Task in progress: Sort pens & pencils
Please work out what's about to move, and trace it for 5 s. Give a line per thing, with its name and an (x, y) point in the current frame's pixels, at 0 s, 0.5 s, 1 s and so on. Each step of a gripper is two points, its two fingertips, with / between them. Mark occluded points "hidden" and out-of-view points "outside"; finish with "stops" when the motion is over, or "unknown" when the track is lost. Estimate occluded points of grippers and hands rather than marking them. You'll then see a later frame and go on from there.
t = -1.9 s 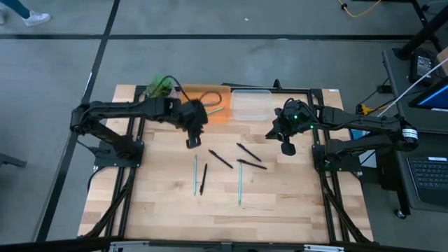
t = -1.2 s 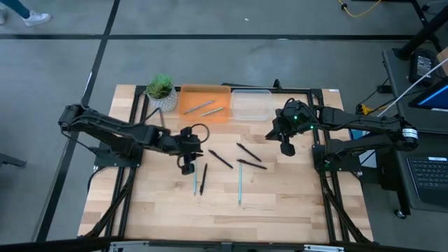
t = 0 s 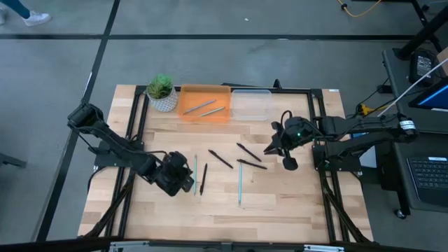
robot's left gripper: (191, 170)/(193, 172) (192, 166)/(193, 168) (194, 167)/(196, 169) (192, 170)/(194, 172) (194, 171)/(196, 172) (199, 167)/(200, 169) (199, 166)/(200, 167) (199, 167)/(201, 168) (199, 168)/(201, 170) (197, 168)/(199, 170) (196, 164)/(197, 166)

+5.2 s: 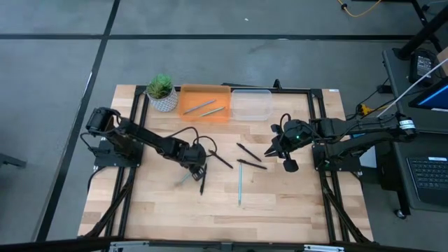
teal pencil: (195, 170) (196, 168) (196, 168) (198, 161) (199, 153) (201, 146) (200, 136) (201, 127) (203, 117) (199, 111) (195, 105)
robot's left gripper: (195, 164)/(197, 165) (195, 164)/(196, 165) (196, 164)/(196, 165) (197, 163)/(197, 164) (197, 159)/(197, 159) (204, 147)/(204, 147) (204, 134)/(204, 135) (206, 123)/(206, 124) (209, 115)/(209, 116) (207, 108)/(207, 108) (203, 97)/(203, 97)

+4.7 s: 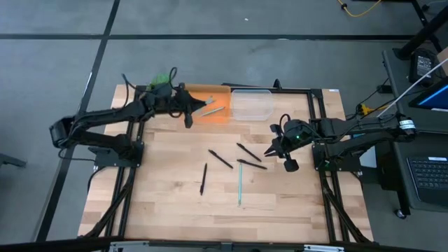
robot's left gripper: (206, 103)/(206, 104) (202, 95)/(202, 95) (204, 94)/(204, 95) (204, 103)/(204, 103) (202, 110)/(202, 110) (202, 107)/(202, 109) (203, 103)/(204, 106) (217, 108)/(217, 111) (211, 122)/(211, 125) (205, 139)/(204, 143) (201, 142)/(200, 146)
robot's right gripper: (265, 156)/(265, 155) (263, 151)/(262, 150) (262, 146)/(261, 144) (262, 146)/(261, 144) (262, 146)/(261, 144) (262, 146)/(261, 144) (262, 146)/(261, 144) (262, 146)/(262, 144) (262, 146)/(261, 144) (259, 146)/(259, 144) (252, 155)/(252, 154)

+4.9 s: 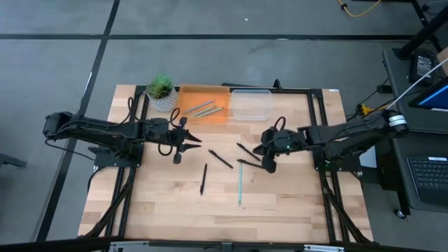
robot's left gripper: (202, 142)/(201, 146) (194, 140)/(194, 143) stops
robot's right gripper: (253, 153)/(253, 151) (250, 166)/(250, 164) (238, 175)/(239, 173) (235, 183)/(236, 181) (237, 182)/(238, 181) (237, 179)/(240, 176) (238, 181)/(242, 179) (237, 190)/(241, 187) (237, 191)/(241, 189) (237, 188)/(241, 186) (239, 186)/(241, 185)

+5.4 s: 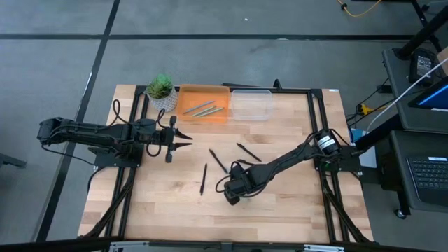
teal pencil: (234, 184) (234, 183) (232, 176) (231, 168) (234, 161) (237, 156) stops
robot's right gripper: (241, 186)/(243, 185) (240, 184)/(242, 182) (234, 177)/(235, 176) (229, 174)/(231, 172) (232, 169)/(234, 166) (233, 162)/(235, 158) (232, 161)/(234, 157) (233, 163)/(235, 159) (235, 166)/(237, 162) stops

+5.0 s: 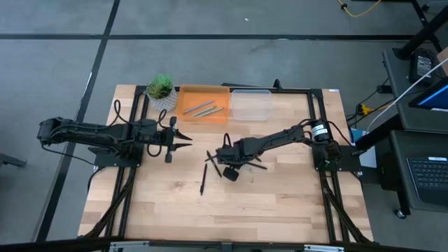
teal pencil: (237, 156) (235, 156) (233, 155) (231, 151) (227, 146) (226, 143) (227, 142) (228, 142) (222, 146) (211, 153) (204, 160)
robot's right gripper: (236, 165)/(236, 164) (234, 164)/(235, 163) (232, 163)/(233, 162) (228, 161)/(228, 160) (222, 148)/(222, 148) (225, 142)/(225, 141) (230, 137)/(230, 136) (230, 135)/(230, 134) (233, 133)/(233, 133) (229, 139)/(229, 139) (229, 147)/(229, 146)

